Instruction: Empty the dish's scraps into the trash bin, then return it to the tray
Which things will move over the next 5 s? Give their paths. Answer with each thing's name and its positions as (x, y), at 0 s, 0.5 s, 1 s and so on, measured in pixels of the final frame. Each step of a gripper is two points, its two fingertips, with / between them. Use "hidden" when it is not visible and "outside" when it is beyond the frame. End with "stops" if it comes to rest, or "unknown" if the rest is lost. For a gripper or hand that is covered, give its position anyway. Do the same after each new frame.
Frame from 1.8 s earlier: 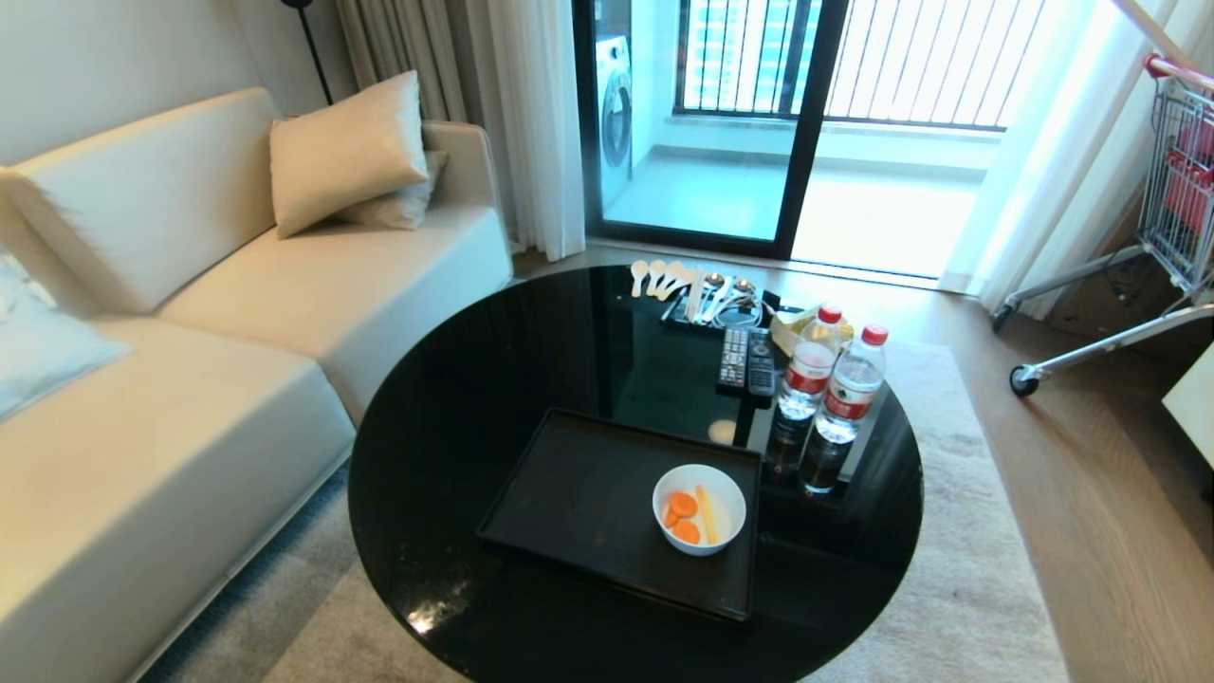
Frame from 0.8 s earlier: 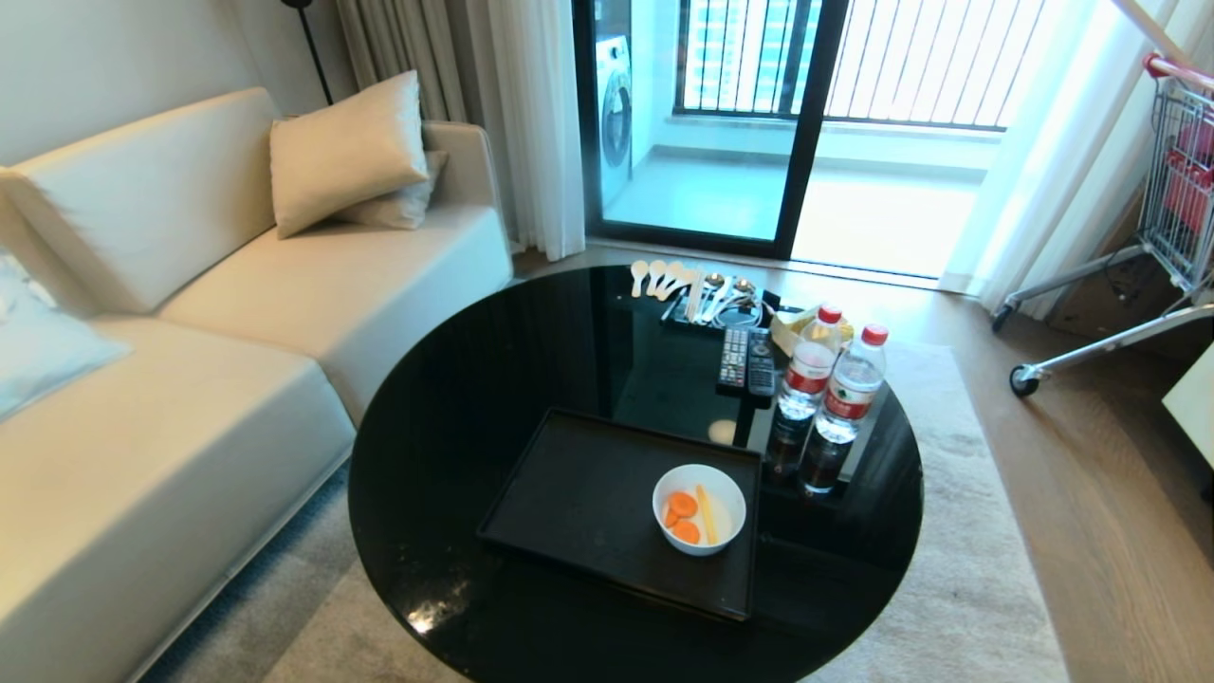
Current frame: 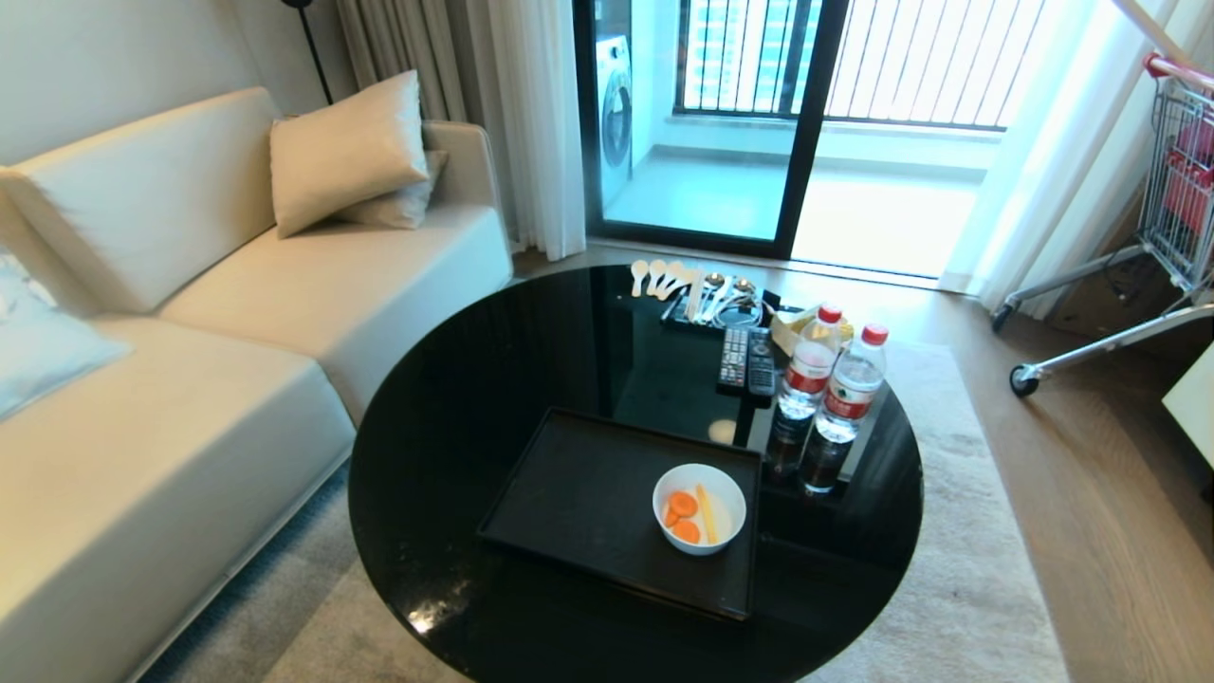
robot's right gripper: outside (932, 356)/(934, 355) (769, 426)/(771, 426) (719, 479)/(737, 477) (707, 480)/(763, 471) (708, 497)/(778, 489) (699, 507)/(772, 500) (709, 512)/(757, 507) (734, 512)/(736, 512) (737, 515)/(739, 515) (747, 507)/(749, 507)

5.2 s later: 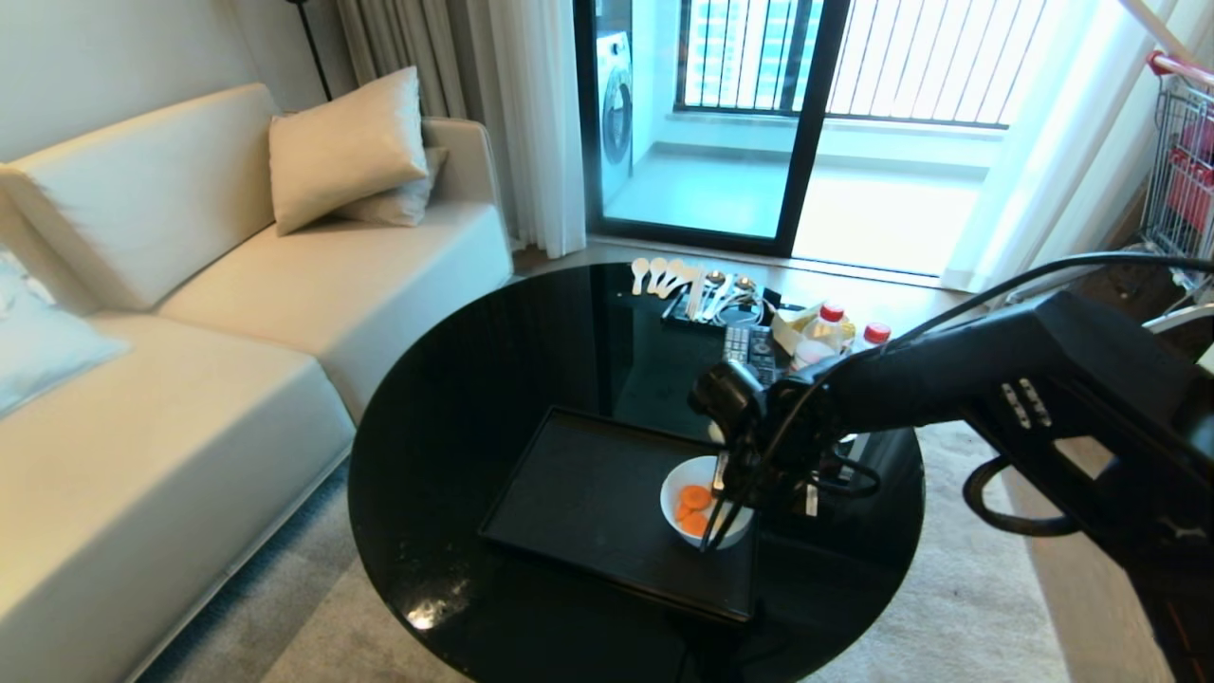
white bowl: (708, 503) (775, 494) (843, 485) (952, 546) (1038, 632) (1065, 647) (1071, 650) (1061, 654) (1051, 656) (1037, 656) (1035, 656)
round carrot slice: (694, 497) (753, 486) (812, 474) (909, 532) (987, 618) (1008, 633) (1011, 635) (1002, 639) (991, 642) (979, 643) (976, 641)
round carrot slice: (694, 524) (755, 516) (815, 508) (915, 574) (996, 667) (1016, 681) (1018, 681) (1010, 681) (998, 681) (986, 681) (984, 681)
small carrot slice: (683, 508) (741, 498) (798, 487) (893, 548) (970, 637) (989, 652) (993, 654) (985, 658) (974, 663) (963, 664) (961, 662)
yellow vegetable stick: (719, 507) (781, 500) (843, 494) (946, 557) (1027, 645) (1048, 660) (1051, 662) (1042, 665) (1030, 668) (1016, 668) (1015, 668)
robot's right gripper: (754, 502)/(756, 502) (777, 468)/(779, 469) (889, 486)/(892, 488) (1035, 557)/(1039, 559) (1123, 673)/(1127, 675) outside outside outside outside outside outside

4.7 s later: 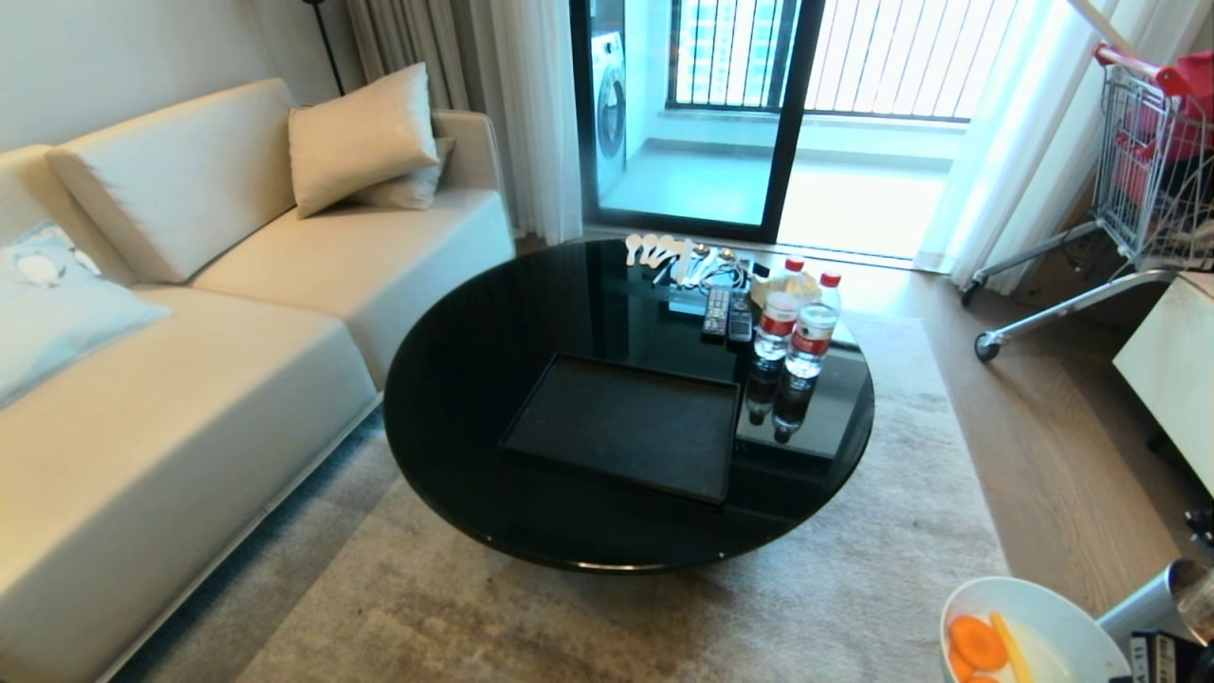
white bowl: (1036, 656) (1035, 656) (1034, 656) (1035, 656) (1038, 656) (1038, 656) (1036, 655) (1031, 647) (1027, 638) stops
round carrot slice: (977, 641) (976, 641) (975, 641) (978, 641) (981, 641) (981, 641) (980, 638) (976, 630) (971, 621) stops
small carrot slice: (962, 662) (961, 662) (960, 662) (962, 661) (965, 660) (965, 660) (962, 657) (959, 649) (955, 640) stops
yellow vegetable stick: (1015, 668) (1015, 668) (1015, 668) (1016, 668) (1019, 668) (1019, 667) (1018, 664) (1014, 657) (1010, 648) stops
robot's right gripper: outside outside outside outside outside outside outside outside (1098, 667)/(1102, 668) stops

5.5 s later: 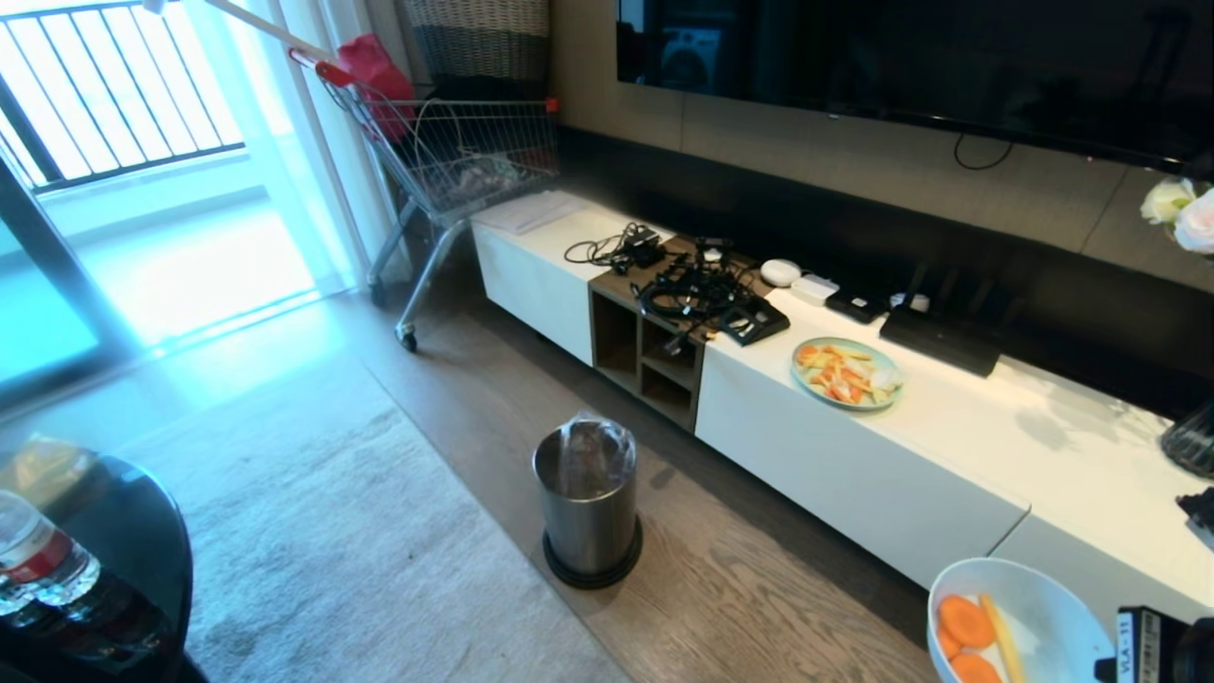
white bowl: (1022, 637) (1022, 637) (1022, 637) (1022, 636) (1018, 631) (1009, 620) (1002, 613) (991, 595) (960, 537) (937, 501) (914, 463)
round carrot slice: (965, 620) (965, 620) (965, 620) (965, 617) (961, 611) (950, 599) (943, 590) (933, 571) (903, 510) (882, 475) (861, 440)
round carrot slice: (975, 675) (975, 675) (975, 675) (974, 672) (971, 667) (961, 655) (954, 647) (945, 627) (914, 563) (893, 527) (872, 491)
small carrot slice: (950, 641) (950, 641) (950, 641) (950, 638) (946, 632) (935, 620) (928, 611) (919, 592) (888, 531) (868, 496) (848, 461)
yellow vegetable stick: (1005, 647) (1005, 647) (1005, 646) (1005, 644) (1001, 639) (991, 629) (984, 622) (975, 603) (945, 543) (923, 505) (901, 468)
robot's right gripper: (1095, 670)/(1099, 672) (1094, 670)/(1098, 671) (1095, 670)/(1099, 672) (1094, 667)/(1098, 669) (1088, 660)/(1092, 662) (1070, 635)/(1074, 636) (1069, 635)/(1073, 637) (1067, 630)/(1071, 631) (1022, 545)/(1026, 546) (990, 492)/(994, 493) (978, 477)/(981, 478)

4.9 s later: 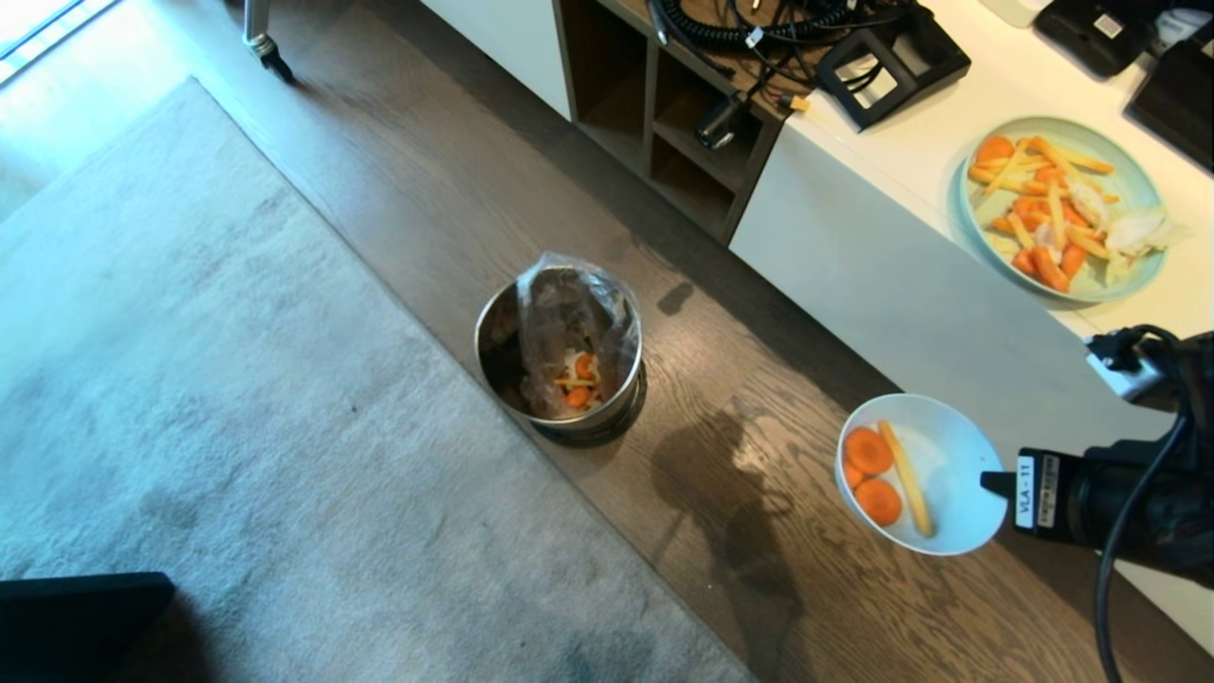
white bowl: (920, 474) (893, 429) (795, 313) (662, 278) (601, 281) (590, 268) (589, 282) (588, 295) (575, 317) (568, 318) (552, 332)
round carrot slice: (867, 450) (842, 410) (759, 304) (631, 271) (573, 272) (563, 256) (560, 267) (558, 279) (546, 304) (538, 307) (520, 324)
round carrot slice: (878, 501) (852, 457) (766, 345) (642, 312) (585, 314) (573, 297) (574, 304) (575, 312) (567, 330) (559, 330) (543, 341)
small carrot slice: (854, 471) (829, 431) (746, 324) (622, 293) (564, 296) (552, 279) (551, 290) (550, 301) (541, 326) (534, 328) (518, 341)
yellow vegetable stick: (907, 478) (880, 435) (791, 323) (665, 286) (606, 288) (595, 271) (595, 276) (594, 282) (580, 302) (576, 305) (560, 317)
robot's right gripper: (980, 480)/(983, 481) (953, 437)/(956, 438) (850, 316)/(853, 316) (701, 271)/(704, 271) (651, 274)/(654, 274) (636, 258)/(638, 258) (641, 280)/(644, 279) (645, 284)/(648, 283) (630, 294)/(632, 292) (622, 297)/(624, 295) (604, 302)/(607, 300)

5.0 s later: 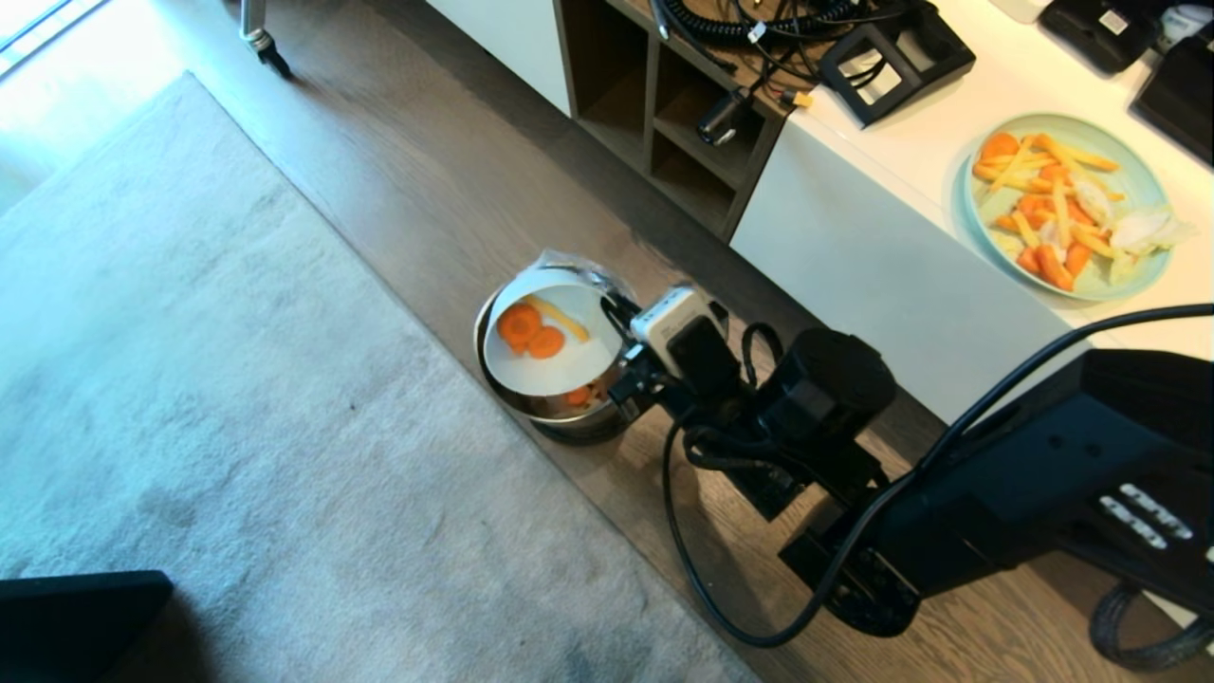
white bowl: (552, 332) (574, 313) (558, 279) (540, 290) (535, 280) (532, 264) (530, 249) (527, 268) (534, 285) (573, 263) (647, 233)
round carrot slice: (520, 324) (541, 310) (522, 290) (511, 300) (534, 325) (565, 354) (597, 383) stops
round carrot slice: (543, 341) (566, 320) (550, 285) (539, 294) (551, 315) (568, 339) (586, 363) stops
small carrot slice: (518, 341) (541, 325) (524, 302) (514, 306) (516, 305) (521, 302) (527, 298) (527, 318) (533, 332) (563, 313) (626, 288)
yellow vegetable stick: (560, 317) (577, 300) (560, 271) (545, 276) (601, 342) (674, 423) (747, 503) (764, 520) stops
robot's right gripper: (604, 302)/(607, 300) (618, 280)/(620, 278) (599, 246)/(601, 244) (577, 251)/(579, 248) (570, 249)/(572, 246) (577, 218)/(579, 215) (577, 200)/(580, 197) (572, 224)/(574, 221) (568, 253)/(569, 250) (620, 218)/(622, 216) (714, 203)/(716, 201)

